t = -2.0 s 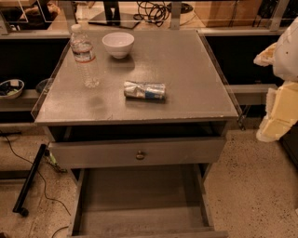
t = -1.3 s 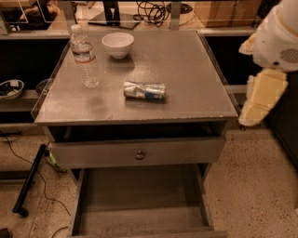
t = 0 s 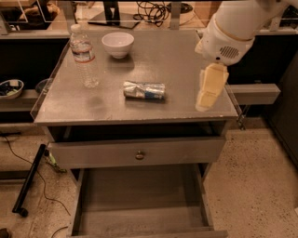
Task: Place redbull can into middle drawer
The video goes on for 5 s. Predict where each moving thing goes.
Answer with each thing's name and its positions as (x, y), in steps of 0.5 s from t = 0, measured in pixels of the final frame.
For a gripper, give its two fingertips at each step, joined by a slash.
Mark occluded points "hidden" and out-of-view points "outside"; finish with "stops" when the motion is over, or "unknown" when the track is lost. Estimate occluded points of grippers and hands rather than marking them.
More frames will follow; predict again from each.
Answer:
white robot gripper with yellow fingers: (201, 109)/(196, 50) (167, 105)/(162, 54) (161, 101)/(156, 53) (153, 98)/(149, 52) (150, 99)/(147, 56) (150, 103)/(148, 61) (150, 106)/(149, 66) (145, 106)/(144, 69) (144, 105)/(144, 73) (143, 99)/(145, 83) (143, 97)/(145, 85)

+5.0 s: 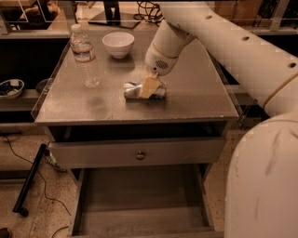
silver and blue Red Bull can: (145, 91) (148, 87) (156, 87) (166, 90) (176, 93) (180, 100) (183, 107) (188, 119) (192, 131) (195, 147) (197, 164)
white robot gripper with yellow fingers: (143, 97)/(145, 85) (147, 94)/(148, 81) (154, 96)/(155, 81) (163, 99)/(164, 84) (172, 102)/(173, 86) (177, 110)/(178, 94) (180, 117)/(181, 100) (184, 128)/(185, 112) (188, 139)/(189, 124) (191, 156)/(191, 140) (193, 173)/(194, 157)

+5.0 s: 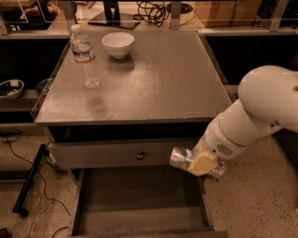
silver and blue Red Bull can: (197, 164) (195, 177) (191, 181) (187, 185) (183, 190) (179, 189) (177, 191) (175, 194) (174, 198) (171, 204) (167, 207)
white robot gripper with yellow fingers: (193, 173)/(194, 157) (191, 186)/(191, 170) (188, 190)/(188, 174) (183, 194)/(184, 179) (179, 198)/(180, 184) (175, 195)/(177, 183) (172, 197)/(176, 185) (171, 200)/(174, 188) (170, 203)/(173, 192) (167, 209)/(170, 198) (163, 211)/(166, 201)

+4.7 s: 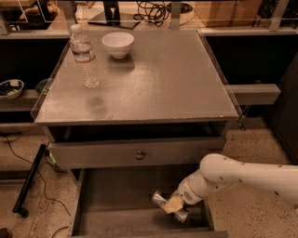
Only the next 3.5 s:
silver and blue Red Bull can: (170, 206) (166, 207) (162, 207) (158, 208) (156, 210) (153, 212) (152, 213) (151, 214)
white robot gripper with yellow fingers: (166, 211)/(169, 201) (162, 211)/(165, 202) (158, 212)/(161, 202) (154, 212)/(158, 203) (153, 214)/(156, 205) (150, 215)/(154, 207) (148, 217)/(152, 208) (147, 217)/(151, 209)

